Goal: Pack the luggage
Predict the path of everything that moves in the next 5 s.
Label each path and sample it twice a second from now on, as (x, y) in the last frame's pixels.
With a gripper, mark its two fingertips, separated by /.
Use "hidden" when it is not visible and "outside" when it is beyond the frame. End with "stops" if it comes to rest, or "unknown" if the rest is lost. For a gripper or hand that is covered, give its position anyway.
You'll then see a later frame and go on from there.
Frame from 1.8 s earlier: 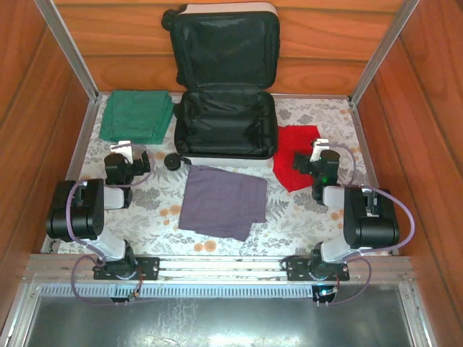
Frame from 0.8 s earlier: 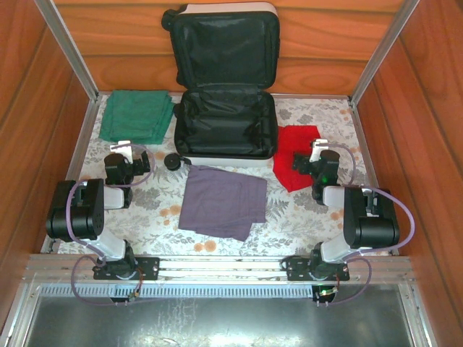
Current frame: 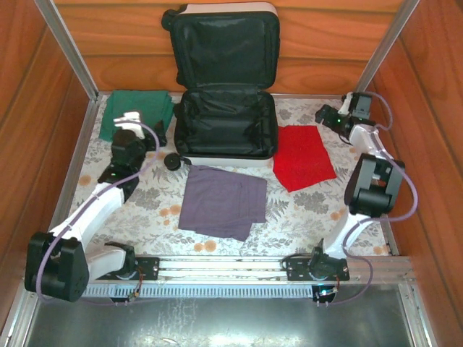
red folded garment: (302, 157) (302, 157) (302, 161) (302, 165) (304, 170) (315, 178) (316, 181) (317, 184) (313, 174) (315, 156) (299, 137)
robot's left gripper: (134, 124)/(161, 122) (199, 143)/(224, 152) (220, 147)/(243, 157) (220, 149)/(244, 158) (242, 159)/(265, 164) (276, 185)/(300, 181) (282, 212)/(302, 201) (297, 207)/(310, 194) (306, 194)/(306, 193) (299, 168)/(299, 168) (293, 146)/(294, 145)
robot's right gripper: (316, 113)/(334, 123) (310, 117)/(327, 125) (303, 132)/(318, 138) (306, 137)/(306, 138) (332, 156)/(333, 157) (341, 169)/(342, 170) (341, 170)/(341, 171) (341, 171)/(341, 172) (338, 173)/(339, 174) (340, 147)/(340, 148) (336, 122)/(337, 123)

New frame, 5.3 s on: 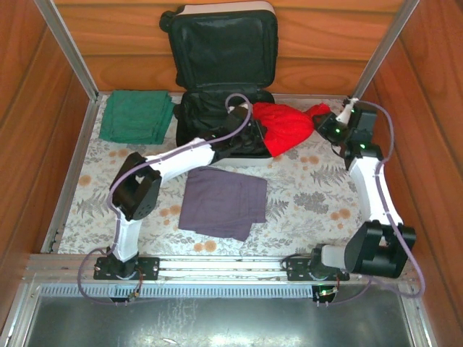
red folded garment: (284, 126) (250, 116) (237, 102) (231, 109) (228, 125) (223, 128) (221, 129) (220, 128) (220, 128) (222, 129) (223, 130)
robot's left gripper: (265, 129)/(265, 128) (228, 115)/(229, 115) (214, 98)/(215, 97) (208, 106)/(208, 106) (201, 125)/(201, 125) (191, 130)/(197, 128) (184, 121)/(200, 120) (184, 111)/(199, 110) (187, 114)/(200, 113) (189, 123)/(200, 122) (192, 121)/(202, 120)
robot's right gripper: (313, 118)/(314, 118) (274, 101)/(275, 102) (263, 92)/(264, 93) (254, 99)/(255, 100) (254, 122)/(263, 127) (269, 117)/(282, 120) (247, 119)/(258, 122) (242, 129)/(253, 132) (245, 135)/(258, 137) (250, 136)/(250, 136) (254, 140)/(254, 140)

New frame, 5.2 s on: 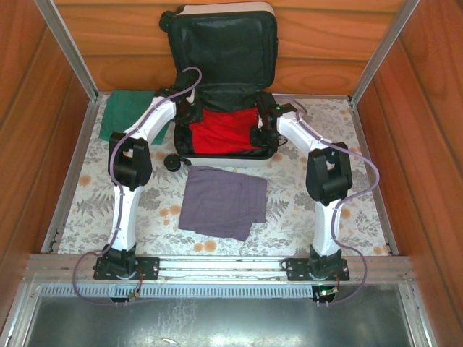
purple folded garment: (223, 202) (223, 202) (223, 202) (223, 202) (223, 202) (222, 202) (220, 202) (217, 202) (218, 187) (224, 146) (226, 126)
robot's left gripper: (193, 120)/(202, 119) (201, 122)/(203, 121) (203, 118)/(207, 117) (179, 113)/(203, 112) (158, 167)/(182, 163) (170, 197)/(191, 189) (189, 191)/(205, 182) (199, 189)/(203, 186) (200, 187)/(202, 186) (199, 132)/(202, 132) (205, 109)/(208, 109)
robot's right gripper: (251, 145)/(260, 146) (252, 119)/(255, 120) (246, 125)/(246, 125) (248, 113)/(261, 112) (265, 128)/(284, 130) (262, 194)/(279, 201) (244, 198)/(260, 206) (232, 200)/(237, 202) (236, 195)/(239, 195) (242, 140)/(246, 139) (244, 118)/(248, 117)

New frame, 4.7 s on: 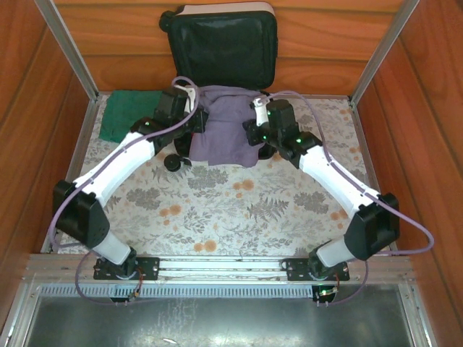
green folded garment: (136, 117) (136, 117) (136, 117) (136, 117) (136, 117) (136, 117) (136, 117) (136, 117) (127, 128) (115, 141) (104, 154)
robot's left gripper: (202, 115)/(205, 115) (204, 113)/(207, 113) (186, 113)/(201, 110) (185, 99)/(191, 97) (203, 113)/(204, 113) (197, 110)/(207, 110) (130, 84)/(156, 78) (112, 153)/(125, 136) (128, 156)/(133, 137) (137, 139)/(137, 135) (110, 162)/(110, 160)
robot's right gripper: (245, 124)/(249, 123) (241, 120)/(245, 119) (245, 107)/(261, 104) (251, 96)/(256, 95) (243, 110)/(246, 110) (243, 110)/(255, 109) (251, 85)/(271, 84) (261, 123)/(280, 122) (264, 131)/(284, 129) (270, 135)/(290, 133) (273, 135)/(294, 133)

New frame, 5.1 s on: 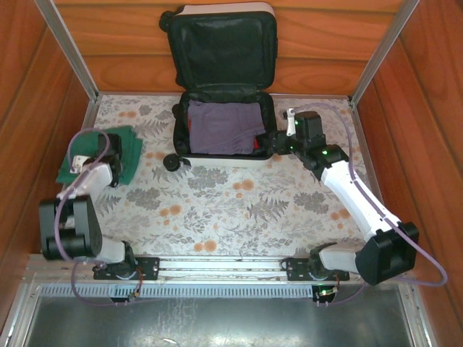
green folded garment: (101, 156) (109, 180) (129, 195) (138, 208) (138, 218) (142, 219) (156, 220) (184, 215) (212, 209) (235, 204) (235, 204)
robot's left gripper: (101, 172)/(101, 170) (110, 202)/(111, 200) (123, 205)/(125, 203) (108, 223)/(110, 222) (111, 227)/(114, 226) (114, 228)/(117, 227) (130, 227)/(132, 225) (178, 205)/(181, 204) (202, 203)/(205, 202) (187, 208)/(205, 204) (181, 203)/(205, 196)
robot's right gripper: (270, 136)/(289, 135) (232, 142)/(249, 138) (200, 156)/(215, 150) (194, 170)/(209, 164) (161, 195)/(176, 187) (156, 213)/(170, 203) (183, 214)/(184, 213) (246, 211)/(247, 210) (269, 217)/(277, 217) (269, 206)/(294, 209) (255, 196)/(278, 199)

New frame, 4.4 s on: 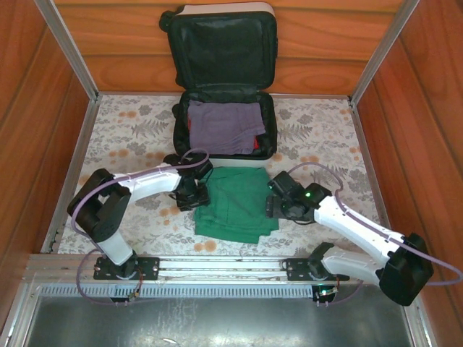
green folded garment: (235, 204) (235, 204) (236, 204) (236, 204) (233, 173) (230, 142) (227, 118) (227, 120) stops
robot's left gripper: (192, 208)/(206, 204) (180, 204)/(204, 197) (193, 202)/(213, 193) (210, 196)/(215, 193) (215, 173)/(221, 172) (200, 116)/(206, 116) (199, 108)/(205, 107) (183, 108)/(204, 108) (193, 82)/(199, 82) (205, 109)/(207, 109) (195, 108)/(210, 107)
robot's right gripper: (270, 209)/(295, 212) (257, 196)/(281, 200) (250, 193)/(270, 196) (250, 192)/(253, 192) (259, 167)/(262, 167) (252, 109)/(255, 109) (245, 101)/(248, 100) (252, 98)/(269, 94) (256, 83)/(259, 82) (251, 104)/(252, 104) (251, 104)/(265, 103)

